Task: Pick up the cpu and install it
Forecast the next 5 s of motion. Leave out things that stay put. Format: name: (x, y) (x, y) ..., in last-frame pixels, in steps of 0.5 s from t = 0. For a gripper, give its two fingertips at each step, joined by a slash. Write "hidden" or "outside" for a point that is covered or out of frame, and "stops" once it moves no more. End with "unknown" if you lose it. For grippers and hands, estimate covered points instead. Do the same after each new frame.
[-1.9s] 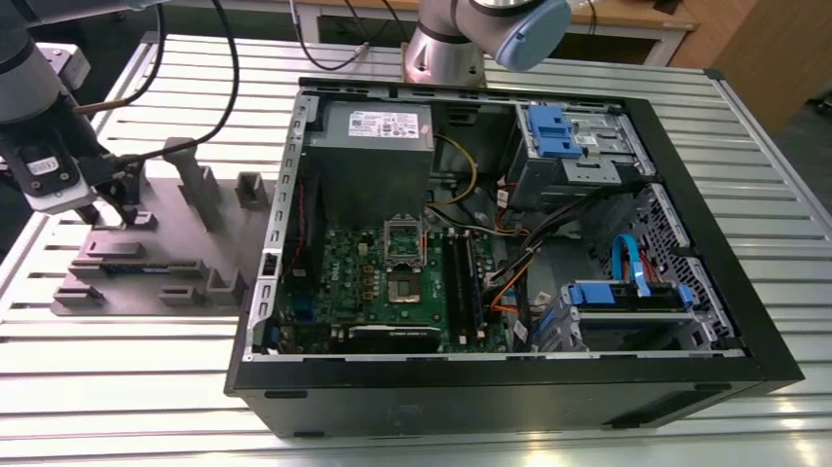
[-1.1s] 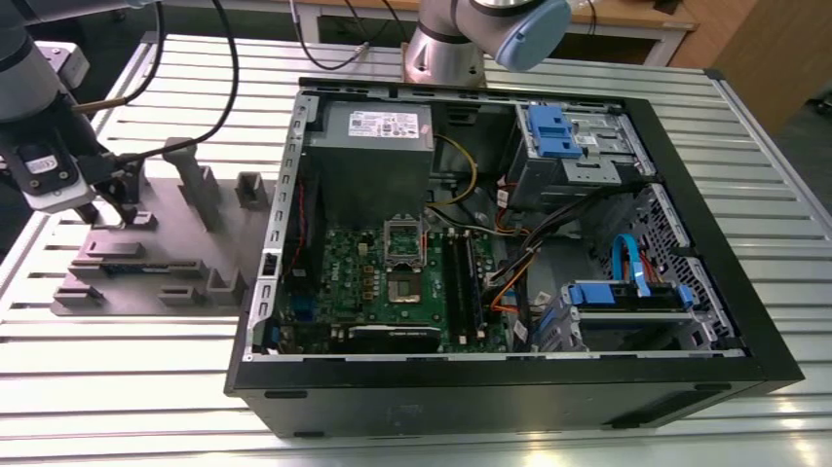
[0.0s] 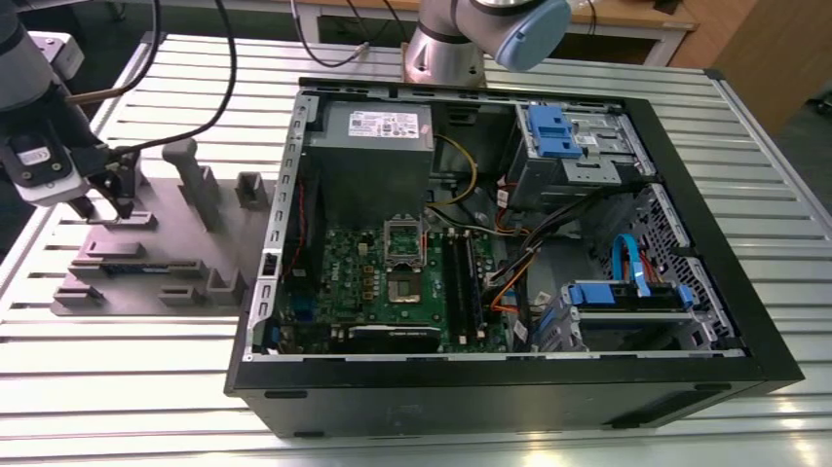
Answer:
square silver CPU chip: (105, 209) (104, 207) (104, 206) (103, 205) (102, 204) (100, 202) (99, 201) (98, 201) stops
gripper: (128, 222)/(93, 222) (126, 220)/(91, 220) (126, 219)/(91, 220) (125, 218)/(90, 219) (124, 217)/(89, 217) (123, 215)/(87, 215) (122, 214)/(87, 215) (121, 213)/(86, 214) stops

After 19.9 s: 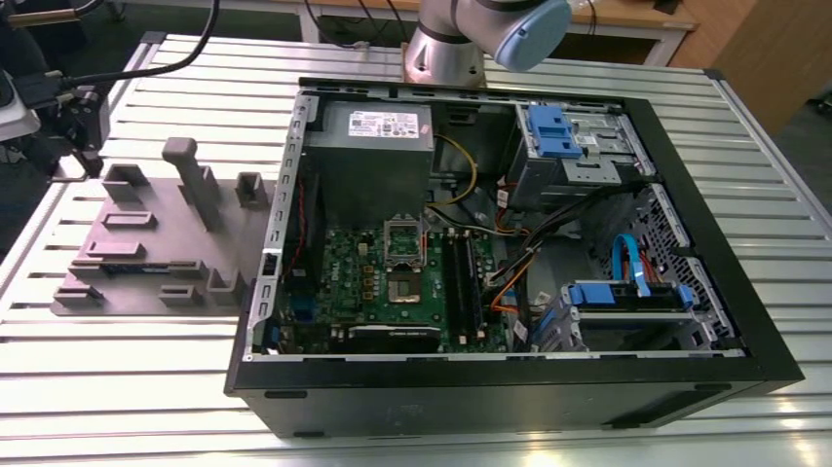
square silver CPU chip: (73, 169) (72, 167) (70, 165) (69, 164) (66, 160) (63, 157) (58, 151) (51, 143) (43, 135) (35, 126) (29, 119)
gripper: (96, 180)/(56, 180) (94, 179)/(55, 179) (93, 178)/(53, 177) (92, 176)/(52, 176) (90, 173)/(49, 173) (87, 169)/(46, 169) (82, 163)/(40, 163) (75, 154)/(32, 154) (67, 145)/(23, 144) (61, 137)/(16, 136) (56, 131)/(11, 130)

